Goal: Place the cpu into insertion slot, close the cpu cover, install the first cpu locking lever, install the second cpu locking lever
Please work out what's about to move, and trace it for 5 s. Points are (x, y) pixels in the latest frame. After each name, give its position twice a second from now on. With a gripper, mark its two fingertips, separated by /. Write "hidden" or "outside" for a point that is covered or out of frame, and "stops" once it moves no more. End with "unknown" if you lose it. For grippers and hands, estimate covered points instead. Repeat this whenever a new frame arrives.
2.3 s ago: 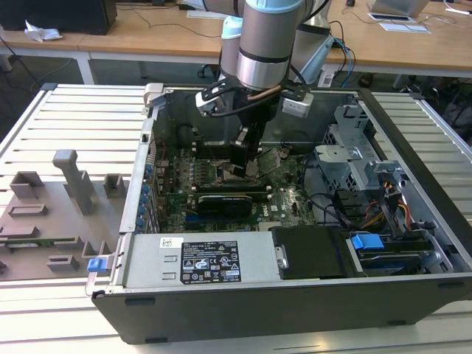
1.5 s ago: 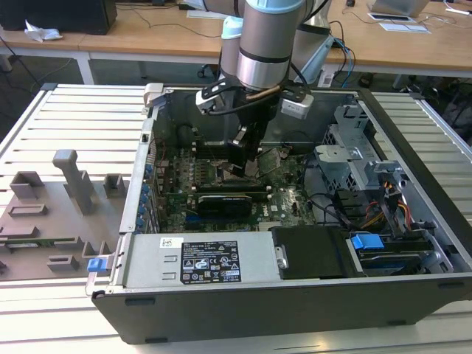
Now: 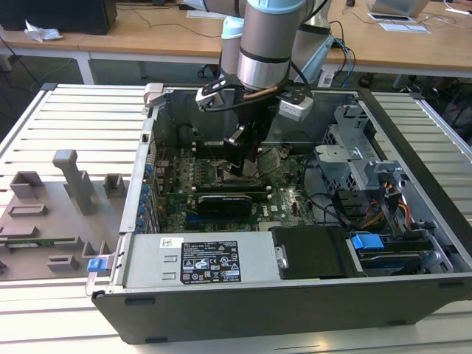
gripper: (238, 175)/(249, 163) (239, 173)/(249, 161) (239, 169)/(249, 158) (241, 170)/(248, 157) (243, 170)/(248, 157) (245, 171)/(247, 157) (246, 171)/(247, 157) (247, 171)/(247, 157) stops

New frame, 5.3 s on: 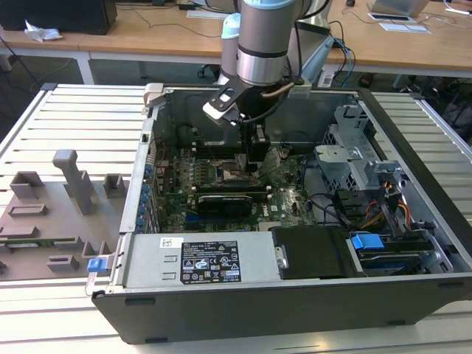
square silver CPU chip: (246, 161) (243, 162) (240, 163) (237, 164) (236, 165) (236, 167) (235, 168) stops
gripper: (250, 171)/(246, 157) (244, 171)/(240, 157) (241, 172)/(238, 158) (239, 173)/(237, 159) (238, 174)/(236, 160) (237, 176)/(235, 162) (236, 177)/(234, 163) stops

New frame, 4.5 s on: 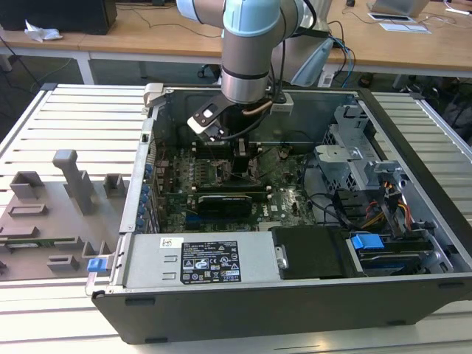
gripper: (236, 180)/(234, 165) (236, 180)/(234, 166) (236, 180)/(234, 166) (236, 180)/(234, 163) (236, 178)/(234, 161) (236, 175)/(234, 164) (235, 169)/(235, 167) (235, 166)/(235, 166) (236, 160)/(236, 160) (236, 156)/(236, 156) (237, 152)/(237, 151)

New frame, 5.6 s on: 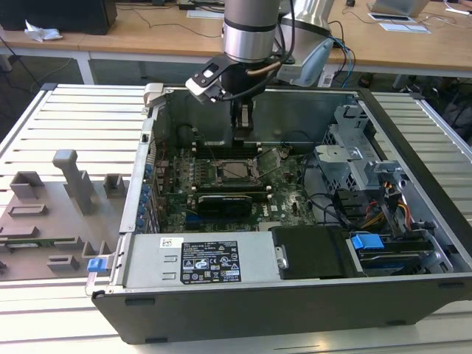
gripper: (237, 148)/(237, 147) (237, 144)/(237, 144) (238, 141)/(238, 141) (238, 138)/(238, 138) (238, 134)/(238, 134) (238, 134)/(238, 134) (238, 134)/(238, 134) (239, 134)/(239, 134) (244, 134)/(244, 134) (248, 134)/(247, 134) (251, 134)/(251, 134)

